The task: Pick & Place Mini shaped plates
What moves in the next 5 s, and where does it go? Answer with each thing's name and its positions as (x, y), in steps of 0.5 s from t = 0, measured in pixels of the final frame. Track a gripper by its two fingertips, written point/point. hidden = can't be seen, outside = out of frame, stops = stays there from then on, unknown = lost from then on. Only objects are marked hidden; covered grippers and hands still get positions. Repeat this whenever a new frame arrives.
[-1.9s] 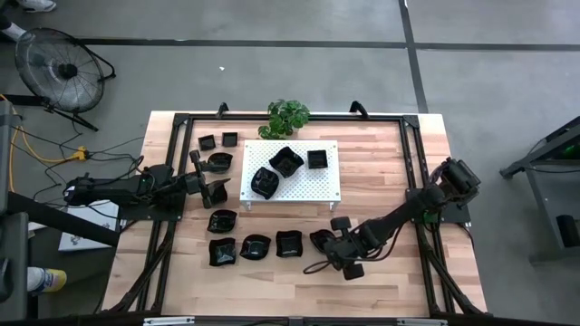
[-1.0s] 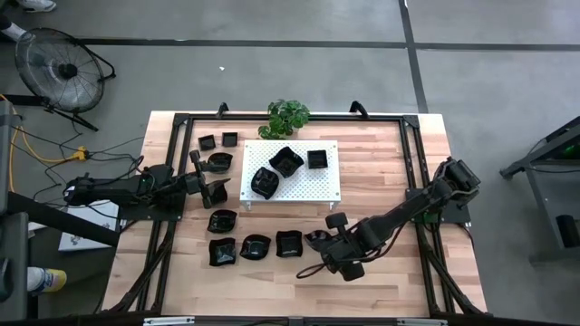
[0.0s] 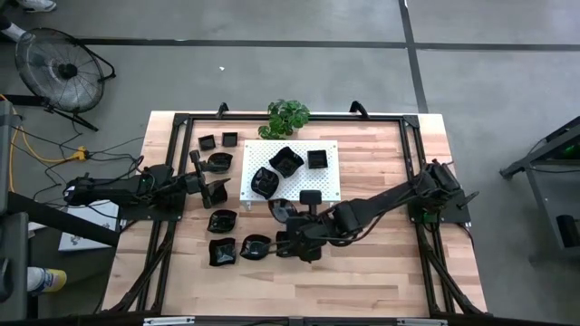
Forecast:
black oval mini plate: (283, 211) (273, 191) (266, 175) stops
robot's right gripper: (295, 221)/(295, 221) (279, 201)/(279, 201) (271, 190)/(271, 190) (272, 194)/(272, 194) (271, 194)/(271, 194) (271, 192)/(271, 192) (271, 193)/(273, 191) (271, 194)/(273, 190) (277, 224)/(278, 219) (298, 252)/(297, 247) (296, 270)/(294, 265)

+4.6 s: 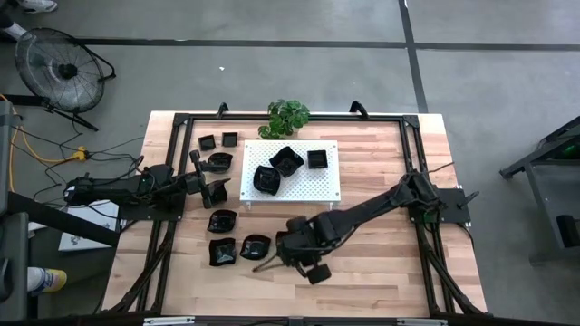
black square mini plate: (289, 244) (289, 244) (289, 244) (289, 244) (289, 244) (289, 244) (289, 244) (289, 241) (286, 238) (279, 232) (276, 213)
robot's right gripper: (301, 259)/(299, 254) (297, 270)/(295, 265) (304, 261)/(296, 252) (309, 251)/(298, 247) (306, 248)/(296, 247) (303, 246)/(297, 246) (301, 246)/(299, 246) (300, 246)/(300, 246) (296, 244)/(296, 244) (287, 240)/(287, 240) (284, 223)/(284, 223)

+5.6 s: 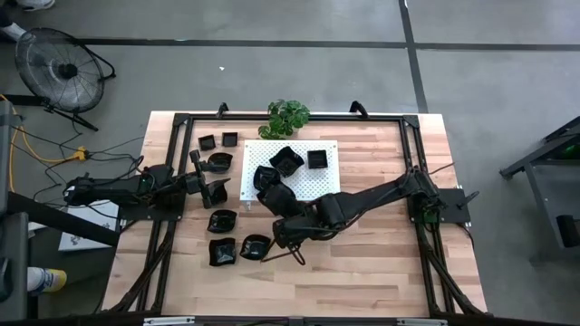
black square mini plate: (276, 197) (288, 184) (295, 169) (297, 157) (295, 149) (288, 152) (286, 155) (285, 158) stops
robot's right gripper: (284, 206)/(284, 206) (294, 192)/(294, 192) (300, 180)/(300, 180) (304, 168)/(304, 168) (304, 162)/(304, 162) (298, 162)/(298, 162) (293, 167)/(293, 167) stops

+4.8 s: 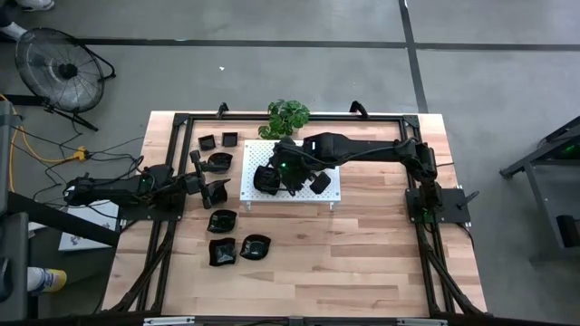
robot's right gripper: (295, 169)/(293, 167) (296, 169)/(292, 163) (295, 194)/(290, 187) (283, 236)/(277, 230) (270, 250)/(263, 245) (272, 245)/(265, 241) (273, 248)/(266, 244) (272, 249)/(267, 246) stops

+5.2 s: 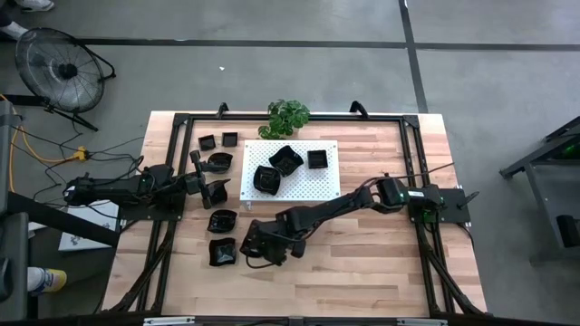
black oval mini plate: (255, 245) (253, 243) (255, 238) (251, 222) (246, 200) (251, 179) (260, 170) (262, 172) stops
robot's right gripper: (268, 246)/(268, 246) (266, 244)/(266, 244) (270, 242)/(270, 242) (265, 229)/(265, 229) (256, 212)/(256, 212) (256, 193)/(256, 193) (261, 186)/(261, 186) (263, 191)/(263, 191) stops

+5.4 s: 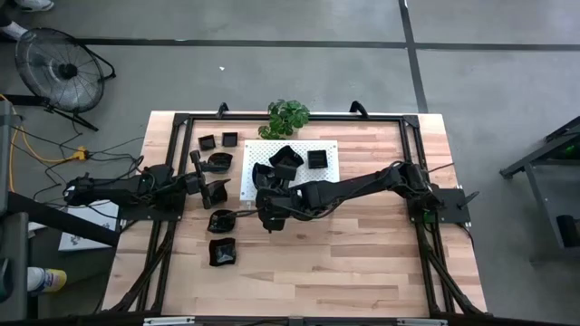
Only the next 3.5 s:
robot's right gripper: (267, 190)/(267, 190) (268, 189)/(269, 189) (268, 191)/(269, 188) (267, 194)/(268, 188) (263, 217)/(262, 210) (271, 224)/(270, 217) (276, 230)/(275, 223) (301, 221)/(301, 215)

